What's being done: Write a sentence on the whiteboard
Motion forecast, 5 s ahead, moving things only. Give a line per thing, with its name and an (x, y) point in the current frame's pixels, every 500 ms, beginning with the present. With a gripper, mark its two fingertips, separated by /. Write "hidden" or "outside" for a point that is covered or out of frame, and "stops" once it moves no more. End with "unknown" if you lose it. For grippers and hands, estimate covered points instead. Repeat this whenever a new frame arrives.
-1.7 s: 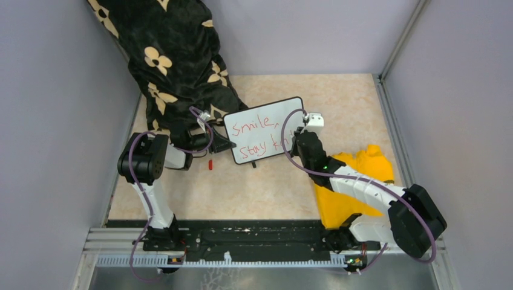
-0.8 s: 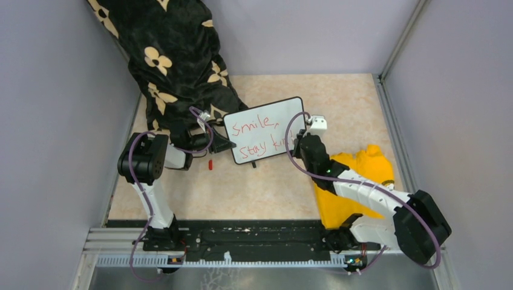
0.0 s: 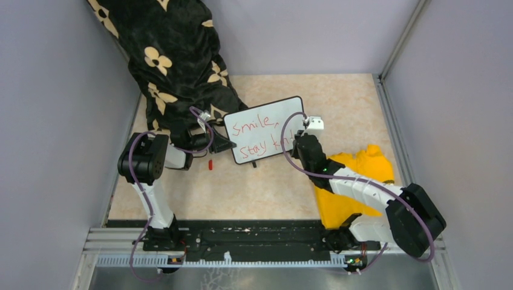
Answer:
white marker pen: (297, 135) (297, 135) (299, 138) (301, 138) (294, 141) (288, 140) (288, 138) (288, 136) (287, 136) (289, 136) (303, 139)
robot's right gripper: (295, 141)/(298, 141) (294, 142)/(297, 142) (297, 146)/(299, 146) (300, 143)/(302, 144) (290, 144)/(292, 144) (282, 143)/(285, 143) (284, 138)/(286, 138) (284, 138)/(286, 138) (284, 139)/(286, 139) (284, 140)/(286, 140) (295, 135)/(298, 135)

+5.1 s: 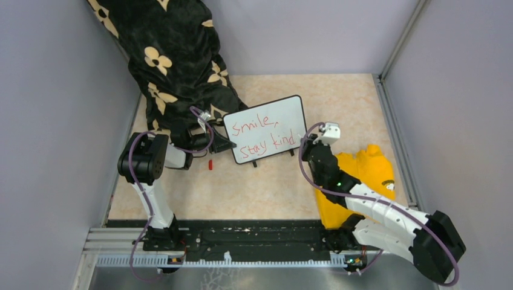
white marker pen: (309, 140) (313, 148) (309, 147) (309, 147) (309, 147) (308, 146) (308, 144) (307, 142) (306, 146) (305, 152) (299, 154)
robot's left gripper: (236, 145)/(236, 145) (236, 145)/(236, 145) (236, 145)/(236, 145) (236, 145)/(236, 145) (236, 145)/(236, 145) (236, 144)/(236, 145) (236, 144)/(236, 145) (236, 144)/(236, 145) (236, 144)/(236, 145) (229, 139)/(233, 144) (188, 131)/(205, 125)
robot's right gripper: (303, 139)/(306, 139) (310, 147)/(312, 147) (306, 145)/(308, 145) (306, 145)/(308, 146) (306, 145)/(308, 145) (306, 144)/(308, 145) (306, 144)/(308, 145) (306, 142)/(308, 143) (307, 142)/(309, 142) (304, 151)/(306, 151) (297, 153)/(299, 152)

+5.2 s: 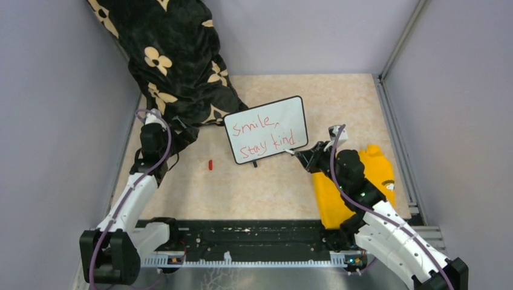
robot's left gripper: (181, 140)/(197, 129) (192, 151)/(209, 143) (205, 158)/(216, 157) (207, 162)/(215, 161) (207, 162)/(214, 161) (207, 162)/(213, 161) (207, 162)/(212, 162) (205, 164)/(214, 163) (203, 168)/(211, 168) (204, 167)/(212, 166) (207, 165)/(211, 165)

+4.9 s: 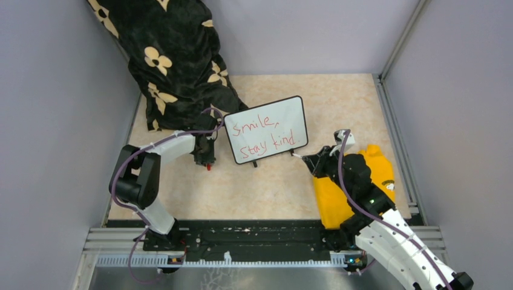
white marker pen: (304, 159) (305, 153) (290, 146) (250, 155) (252, 156) (262, 138) (251, 145) stops
red marker cap: (208, 166) (207, 159) (212, 138) (223, 120) (216, 121) (217, 116) (221, 109) (227, 114) (231, 118) stops
robot's left gripper: (206, 165)/(211, 165) (207, 166)/(207, 166) (213, 128)/(213, 128) (223, 118)/(223, 118) (216, 122)/(216, 122) (216, 115)/(216, 115) (218, 106)/(218, 106) (227, 112)/(227, 112) (231, 116)/(231, 116) stops
robot's right gripper: (304, 157)/(306, 156) (305, 157)/(307, 156) (302, 131)/(305, 130) (244, 160)/(247, 157) (248, 162)/(250, 160) (265, 138)/(268, 136) (251, 146)/(254, 144) stops

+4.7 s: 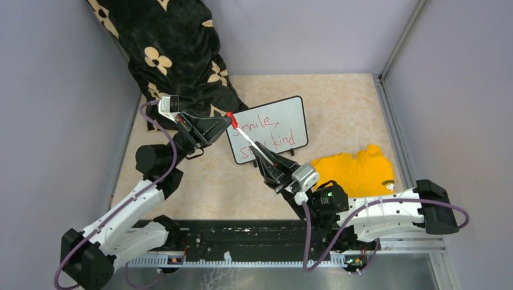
white marker pen: (251, 143) (251, 142) (255, 141) (258, 140) (259, 139) (259, 139) (259, 139) (260, 138) (258, 135) (262, 135) (254, 143)
red marker cap: (232, 120) (233, 119) (240, 120) (246, 120) (248, 120) (249, 120) (250, 119) (251, 117) (248, 114) (251, 116) (241, 125)
robot's left gripper: (232, 118)/(232, 118) (233, 117)/(233, 117) (240, 119)/(240, 119) (248, 119)/(248, 119) (249, 119)/(249, 119) (251, 120)/(251, 120) (254, 120)/(254, 120) (253, 118)/(253, 118) (245, 126)/(244, 127) (244, 137)/(240, 145) (239, 115)/(242, 124)
robot's right gripper: (253, 144)/(255, 142) (253, 143)/(256, 141) (255, 141)/(258, 139) (257, 137)/(260, 136) (258, 137)/(261, 135) (258, 136)/(262, 135) (259, 135)/(262, 134) (258, 133)/(261, 132) (251, 136)/(254, 134) (259, 132)/(262, 130) (253, 144)/(256, 142)

